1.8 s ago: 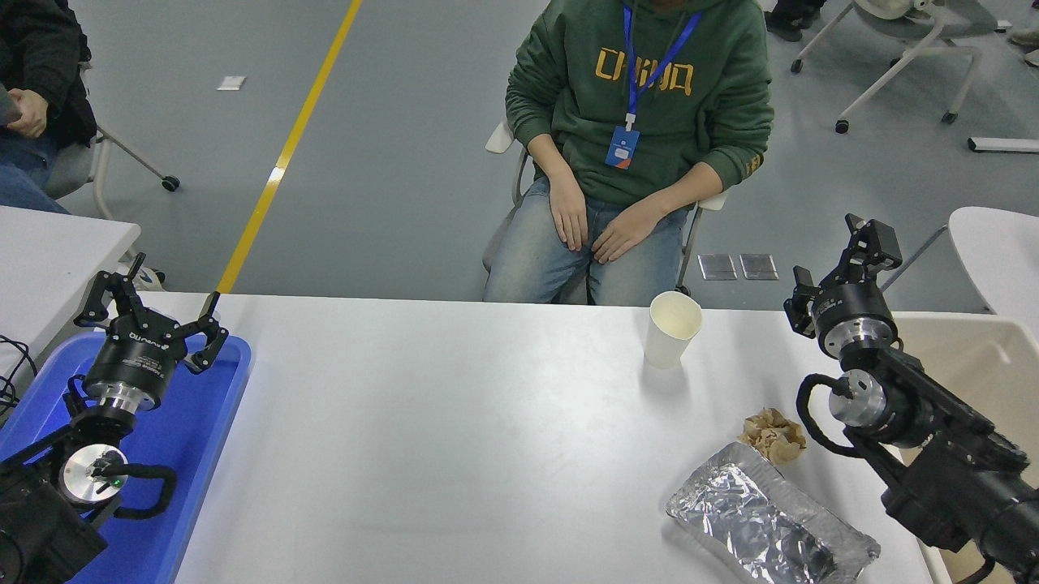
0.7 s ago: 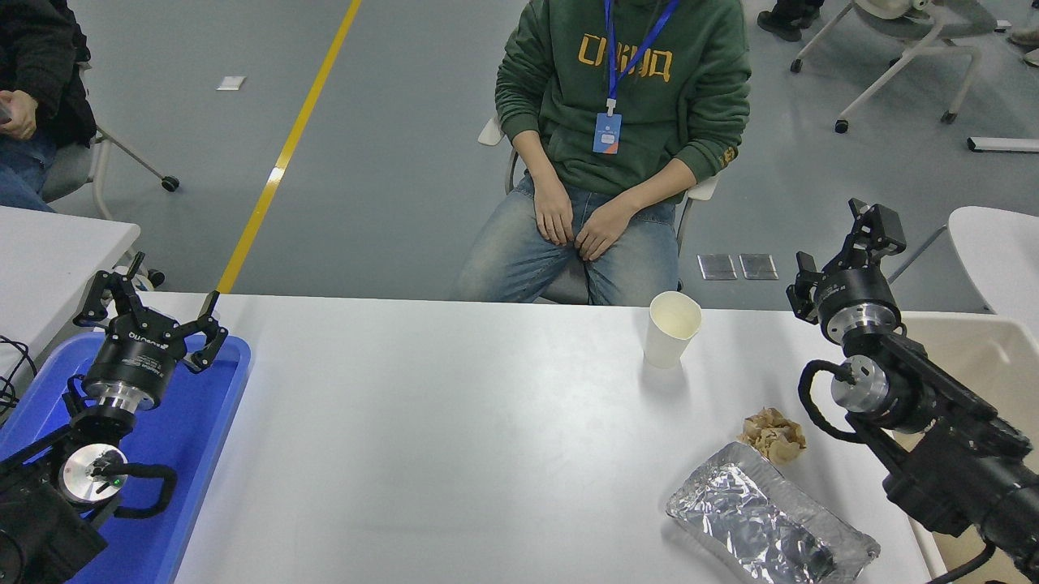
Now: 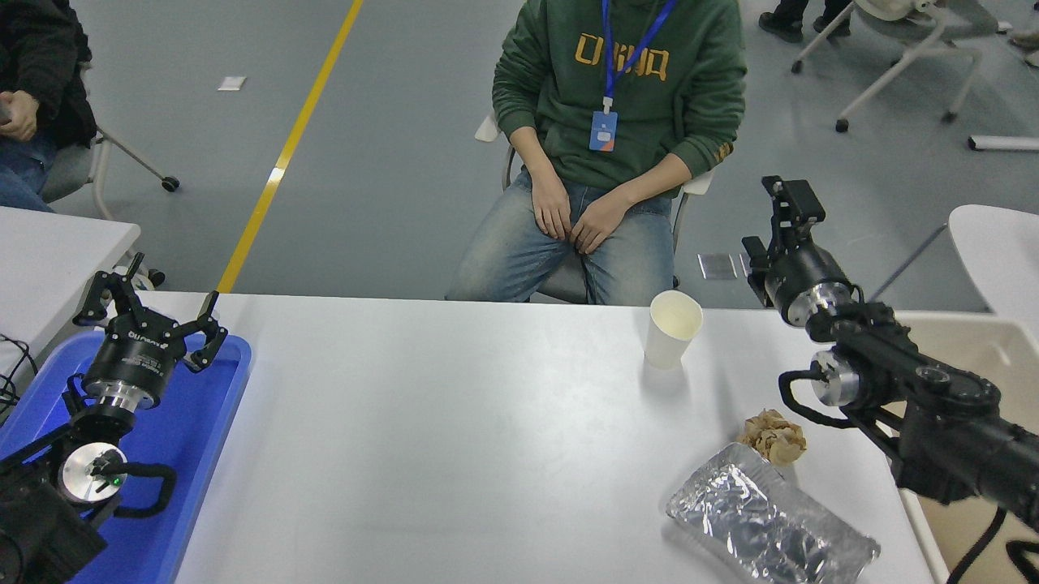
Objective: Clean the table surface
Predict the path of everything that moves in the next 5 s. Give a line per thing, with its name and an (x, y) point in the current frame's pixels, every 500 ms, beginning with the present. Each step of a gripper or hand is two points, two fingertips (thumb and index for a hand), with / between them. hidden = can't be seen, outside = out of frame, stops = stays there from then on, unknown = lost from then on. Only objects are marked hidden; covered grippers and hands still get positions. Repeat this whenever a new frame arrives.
white paper cup: (670, 329) (670, 329) (670, 329) (670, 329) (670, 329) (672, 329) (678, 328) (683, 325) (689, 303) (718, 273) (728, 260)
left hand: (570, 227)/(565, 242) (565, 221)/(559, 235) (565, 221)/(558, 235) (563, 219)/(558, 233) (560, 216)/(555, 230) stops
right hand: (578, 225)/(571, 240) (573, 221)/(565, 235) (573, 221)/(565, 235) (570, 219)/(563, 233) (566, 216)/(560, 230) stops
robot's right gripper: (762, 177)/(746, 232) (694, 244)/(728, 276) (655, 297)/(704, 303) (645, 295)/(696, 294) (664, 317)/(715, 306) (667, 333)/(718, 321) (689, 330)/(707, 327) (697, 325)/(697, 325) (705, 303)/(705, 303) (741, 270)/(741, 270) (751, 263)/(751, 263)

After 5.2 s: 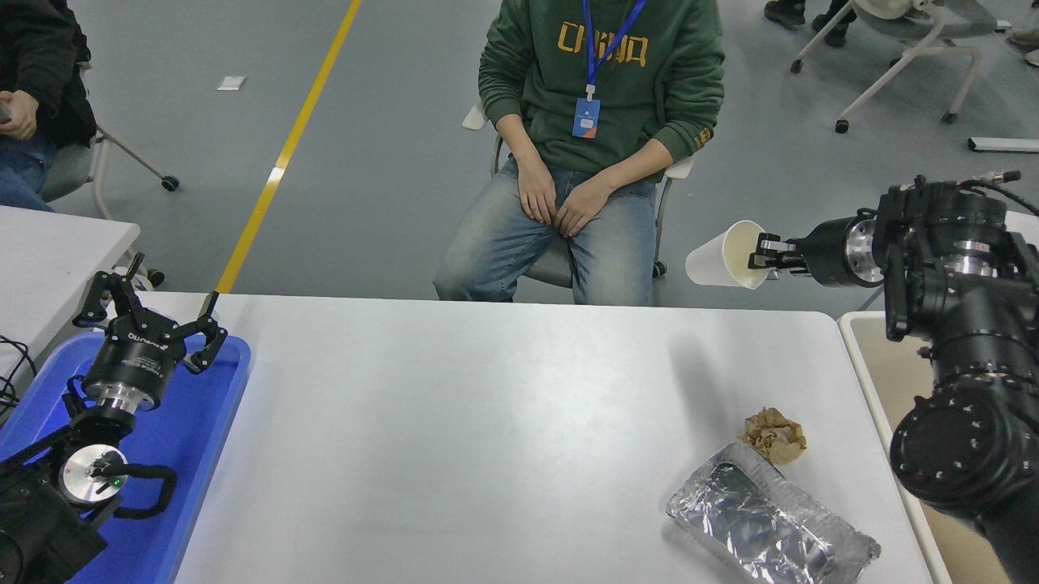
white paper cup: (727, 256) (762, 249) (792, 265) (840, 297) (921, 306) (1026, 315) hidden (1022, 419) (951, 482) hidden hidden
robot's right gripper: (749, 259)/(749, 259) (787, 253)/(787, 253) (807, 271)/(807, 271) (860, 305)/(860, 305) (945, 315)/(945, 315) outside outside outside (1006, 428)/outside outside (971, 290)/(971, 352)

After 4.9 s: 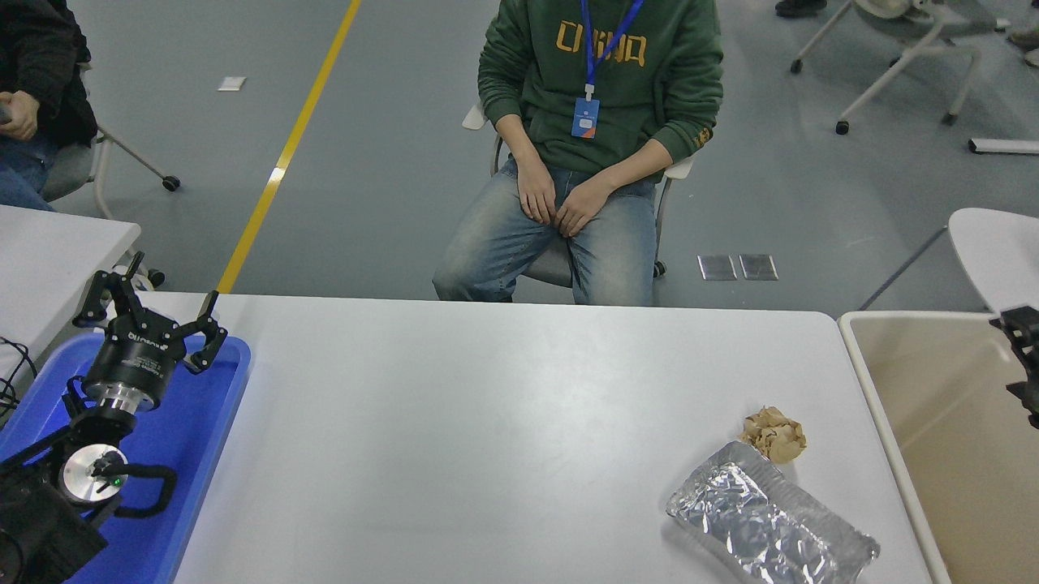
robot's right gripper: (990, 307)/(1001, 369) (854, 268)/(830, 325) (761, 253)/(720, 304) (744, 247)/(700, 295) (788, 236)/(764, 294) (814, 285)/(836, 333) (882, 407)/(936, 436) (916, 528)/(984, 558) (880, 575)/outside (829, 567)/outside (811, 565)/outside

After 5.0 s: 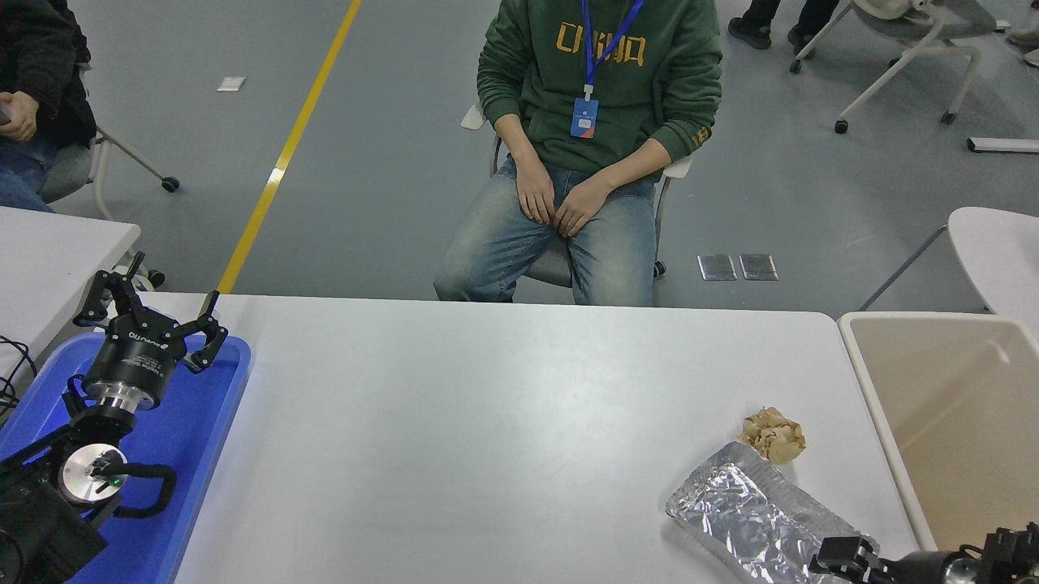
silver foil bag: (768, 521) (774, 527) (795, 535) (918, 490) (977, 429) (1026, 377) (1037, 343) (1037, 356) (1001, 402) (966, 426) (953, 428)
robot's right gripper: (811, 565)/outside outside (854, 580)/(854, 580) (998, 530)/(998, 530) outside outside outside outside outside (1033, 472)/(1033, 472) (980, 449)/(1026, 501)

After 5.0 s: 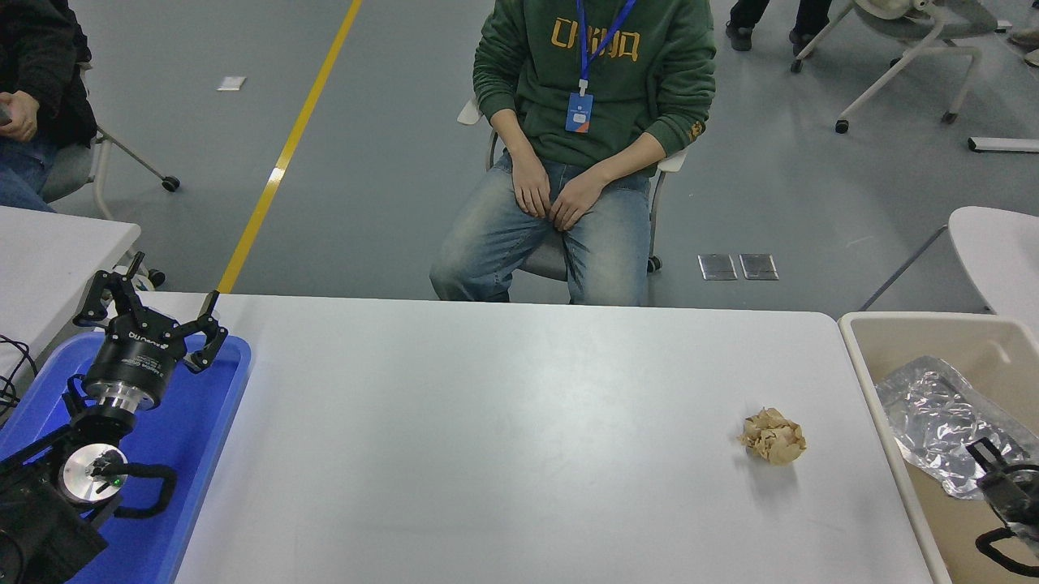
left hand: (549, 204)/(544, 217) (549, 201)/(544, 216) (546, 200)/(541, 215) (547, 201)/(542, 215) (553, 209)/(549, 223) (579, 239)/(574, 253) (604, 271)/(599, 288) (609, 277)/(603, 294) stops
right hand: (557, 203)/(550, 217) (555, 201)/(549, 216) (553, 200)/(546, 215) (553, 201)/(547, 215) (561, 207)/(555, 222) (586, 237)/(578, 253) (613, 271)/(604, 286) (617, 276)/(608, 292) stops
robot's right gripper: (978, 447)/(1028, 504) (999, 425)/outside (957, 338)/(974, 400) (802, 272)/(785, 330) (730, 255)/(694, 306) (754, 254)/(723, 309) (798, 258)/(812, 313) (792, 322)/(846, 344) (765, 388)/(823, 383) (747, 426)/(803, 414) (731, 443)/(787, 430)

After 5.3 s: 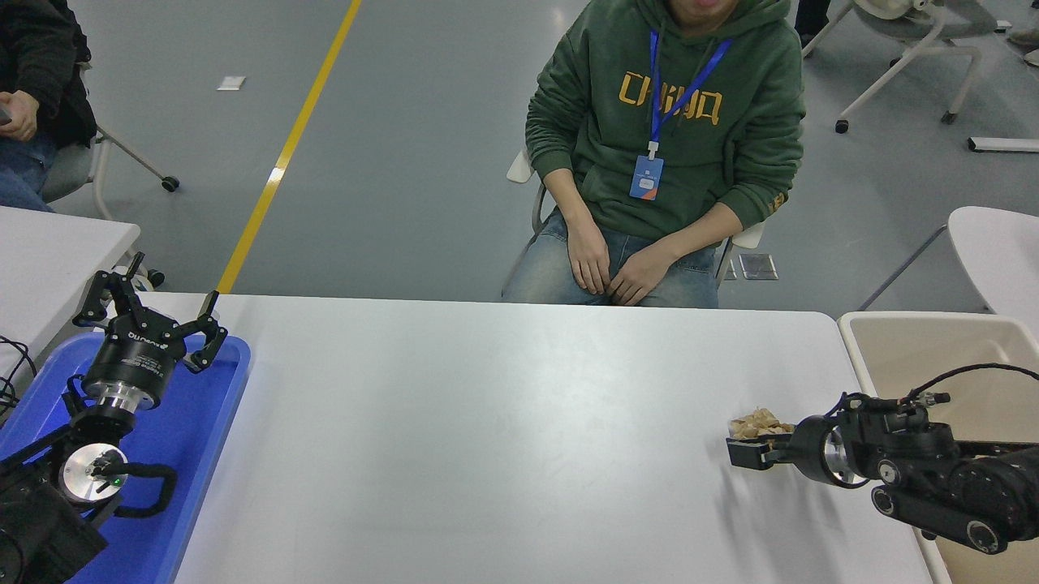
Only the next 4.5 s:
crumpled brown paper ball: (761, 435) (766, 438) (805, 420) (922, 362) (989, 330) (1037, 307) (1037, 353) (1028, 413) (1020, 438) hidden
left hand: (609, 277)/(604, 295) (609, 277)/(604, 295) (609, 277)/(604, 295) (609, 277)/(604, 295) (609, 277)/(603, 295) (609, 277)/(602, 294) (609, 279)/(604, 295) (609, 278)/(603, 294) (609, 277)/(602, 294) (641, 200)/(644, 210)
right hand: (619, 277)/(609, 292) (619, 277)/(609, 292) (619, 277)/(609, 292) (619, 277)/(609, 292) (658, 172)/(642, 176) (709, 39)/(683, 29) outside outside outside outside
robot's right gripper: (725, 446)/(774, 434) (757, 435)/(757, 435) (794, 414)/(794, 414) (901, 360)/(901, 360) (1025, 303)/(1025, 303) outside outside (1031, 414)/(1031, 414) (1002, 408)/outside (1001, 399)/outside

